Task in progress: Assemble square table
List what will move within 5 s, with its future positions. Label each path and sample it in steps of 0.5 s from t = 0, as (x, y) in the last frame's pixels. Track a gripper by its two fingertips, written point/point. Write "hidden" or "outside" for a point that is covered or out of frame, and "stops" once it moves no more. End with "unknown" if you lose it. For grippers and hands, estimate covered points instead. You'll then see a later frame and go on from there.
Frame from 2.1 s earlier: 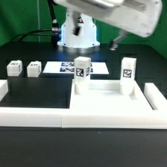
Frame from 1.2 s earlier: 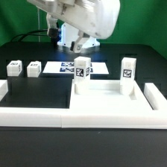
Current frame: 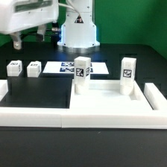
gripper: (21, 48)/(37, 42) (19, 54)/(42, 50) (20, 59)/(44, 58) (21, 61)/(45, 60) (27, 63)/(49, 61) (33, 64)/(55, 61) (27, 61)/(50, 59) (27, 62)/(49, 60) (23, 63)/(45, 61) (27, 64)/(48, 62) (28, 64)/(49, 62)

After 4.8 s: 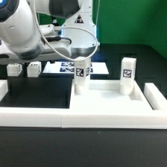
white table leg: (34, 69) (34, 69) (35, 69) (38, 69) (38, 65) (38, 55) (45, 37) (57, 17) (74, 18) (100, 28) (122, 40)
gripper: (28, 65)/(49, 62) (27, 66)/(48, 63) (26, 69)/(48, 67) (33, 69)/(42, 67) (34, 69)/(43, 67) (32, 46)/(42, 44) (36, 42)/(46, 39) (60, 6)/(73, 4) (58, 10)/(71, 9) (118, 28)/(132, 26) (111, 30)/(125, 29)

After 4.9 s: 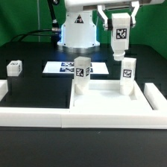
white table leg: (120, 35) (131, 58) (136, 66) (138, 71) (140, 76) (142, 81) (137, 82) (138, 85) (139, 88) stops
gripper: (112, 29)/(127, 28) (126, 56)/(140, 56) (126, 58)/(140, 58) (136, 72)/(150, 72) (133, 74)/(147, 73) (134, 75)/(148, 74) (130, 75)/(144, 75) (130, 82)/(144, 81) (131, 82)/(145, 81) (123, 83)/(153, 82) (122, 84)/(153, 82)

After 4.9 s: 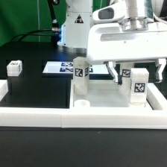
white table leg: (139, 88) (139, 88) (139, 88) (139, 88) (139, 88) (140, 88) (144, 87) (141, 87) (144, 87) (144, 87) (146, 87)
white square tabletop: (109, 97) (109, 97) (109, 97) (109, 97) (109, 97) (109, 97) (112, 96) (110, 96) (114, 97) (114, 97) (116, 97)
white table leg: (81, 74) (81, 74) (81, 74) (81, 74) (81, 74) (81, 74) (82, 73) (82, 73) (84, 74) (84, 74) (86, 74)
white table leg: (127, 74) (127, 74) (127, 74) (127, 74) (127, 74) (127, 74) (127, 73) (127, 73) (129, 73) (129, 73) (131, 74)
gripper: (122, 84)/(153, 82) (124, 69)/(157, 66) (125, 71)/(157, 66) (114, 65)/(146, 66) (124, 67)/(157, 67) (133, 82)/(166, 82) (141, 82)/(156, 82) (137, 82)/(152, 82) (133, 82)/(162, 83) (127, 84)/(161, 85) (134, 85)/(153, 86)

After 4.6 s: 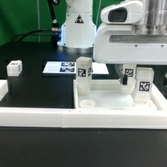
white table leg: (144, 87) (146, 87) (149, 88) (150, 88) (150, 88) (150, 88) (150, 88) (151, 88) (151, 89) (151, 89) (152, 89)
white square tabletop: (114, 97) (116, 97) (119, 97) stops
white table leg: (84, 74) (87, 74) (90, 74) (91, 74) stops
white table leg: (129, 73) (132, 74) (135, 74) (137, 74) stops
gripper: (127, 84)/(161, 85) (134, 85)/(153, 86) (138, 85)/(152, 87) (149, 85)/(156, 89) (152, 86)/(155, 90) (143, 84)/outside (132, 84)/(166, 85) (143, 85)/(158, 87) (148, 83)/(157, 87) (149, 83)/(152, 88) (138, 84)/(162, 90)

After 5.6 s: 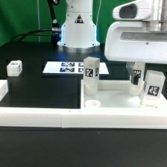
white table leg: (153, 89) (152, 89) (151, 90) (150, 90) (150, 90) stops
gripper: (139, 84)/outside (147, 85)/(163, 87) (146, 85)/(159, 88) (149, 85)/(153, 89) (146, 86)/(159, 92) (134, 88)/(165, 92) (138, 87)/(166, 87) (143, 87)/(159, 88) (143, 85)/(150, 89) (143, 84)/(147, 89) (138, 83)/(162, 89)

